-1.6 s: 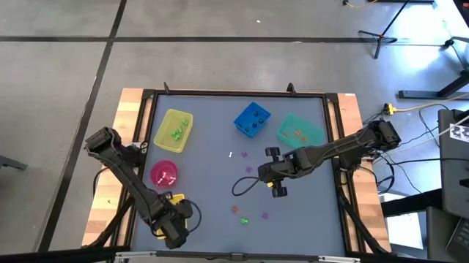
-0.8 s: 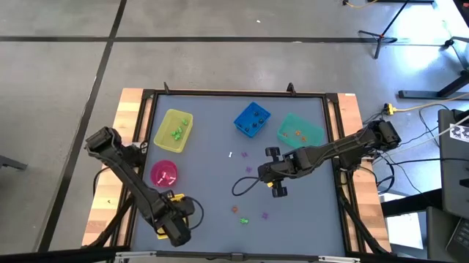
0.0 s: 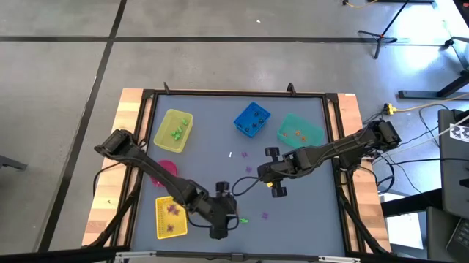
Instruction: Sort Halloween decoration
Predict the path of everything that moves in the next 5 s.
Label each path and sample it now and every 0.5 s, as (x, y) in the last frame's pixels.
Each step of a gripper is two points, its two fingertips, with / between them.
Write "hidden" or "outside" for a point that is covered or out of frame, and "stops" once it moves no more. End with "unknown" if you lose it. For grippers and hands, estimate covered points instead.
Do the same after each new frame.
robot's left gripper: (237, 206)/(236, 217) (247, 199)/(245, 210) (246, 205)/(244, 216) (250, 209)/(248, 220) (246, 216)/(245, 226) (245, 216)/(243, 225) (244, 218)/(243, 223) (244, 219)/(243, 222) (244, 216)/(243, 219) (224, 200)/(223, 202) (189, 155)/(189, 158)
robot's right gripper: (265, 175)/(265, 174) (264, 175)/(263, 174) (263, 175)/(263, 174) (257, 175)/(257, 174) stops

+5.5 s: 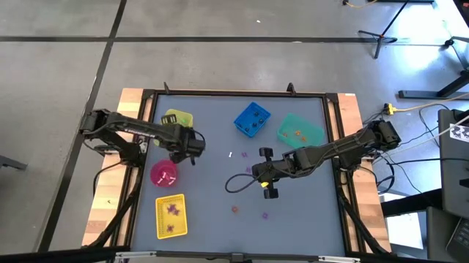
robot's left gripper: (173, 134)/(173, 136) (164, 130)/(165, 133) stops
robot's right gripper: (254, 176)/(254, 175) (254, 176)/(254, 175) (249, 177)/(249, 176) (252, 189)/(253, 185) (258, 208)/(260, 200) (263, 221)/(264, 212) stops

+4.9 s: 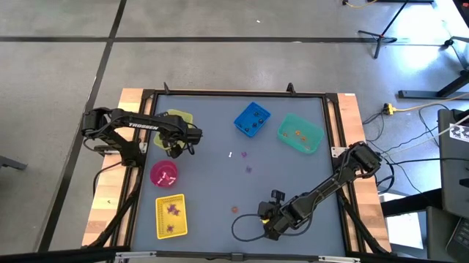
robot's left gripper: (163, 130)/(166, 138) (162, 130)/(164, 138) (160, 129)/(163, 136) (162, 131)/(165, 138) (173, 132)/(177, 139) (174, 131)/(178, 138) (174, 131)/(178, 138) (174, 131)/(178, 138) (179, 130)/(183, 138) stops
robot's right gripper: (264, 218)/(265, 213) (264, 217)/(265, 214) (260, 222)/(261, 218) (246, 214)/(247, 210) (209, 202)/(209, 198) (179, 209)/(179, 205) (173, 213)/(173, 209) (173, 214)/(173, 202) (185, 216)/(185, 203) (222, 216)/(220, 203) (236, 215)/(233, 203)

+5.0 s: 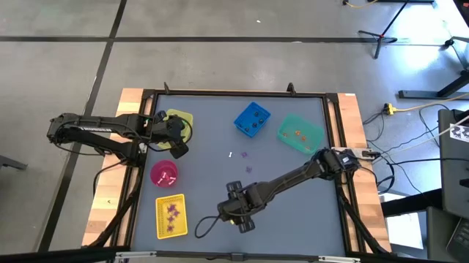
robot's left gripper: (181, 130)/(185, 137) (181, 130)/(185, 137) (181, 130)/(185, 137) (181, 130)/(185, 137) (181, 130)/(185, 137) (181, 130)/(185, 137) (181, 130)/(185, 137) (181, 130)/(185, 137) (187, 128)/(192, 135) (203, 124)/(207, 131) (224, 139)/(227, 147)
robot's right gripper: (236, 215)/(233, 203) (234, 217)/(231, 205) (237, 215)/(234, 206) (233, 213)/(232, 208) (233, 213)/(232, 209) (235, 212)/(234, 208) (243, 204)/(242, 199) (262, 189)/(260, 185) (290, 151)/(291, 147) (298, 137)/(300, 134) (297, 137)/(300, 132)

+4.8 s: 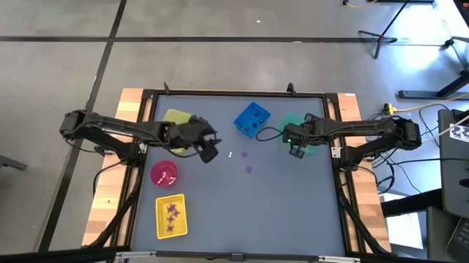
robot's left gripper: (218, 132)/(222, 139) (226, 148)/(229, 155) (235, 154)/(239, 160) (232, 152)/(236, 158) (228, 152)/(232, 158) (228, 152)/(233, 158) (229, 155)/(231, 159) (229, 156)/(230, 158) (229, 156)/(230, 158) (229, 156)/(230, 158) (234, 153)/(235, 155)

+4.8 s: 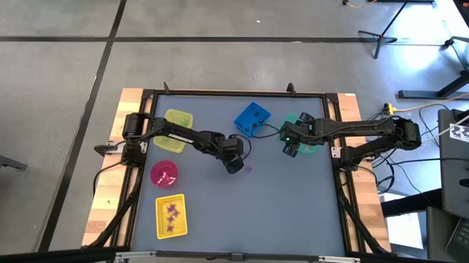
robot's left gripper: (232, 155)/(233, 156) (235, 152)/(236, 153) (233, 152)/(235, 155) (232, 152)/(234, 156) (229, 154)/(231, 158) (230, 156)/(230, 157) (230, 156)/(230, 156) (228, 157)/(229, 158) (217, 157)/(217, 157) (190, 165)/(190, 165) (171, 174)/(171, 175)

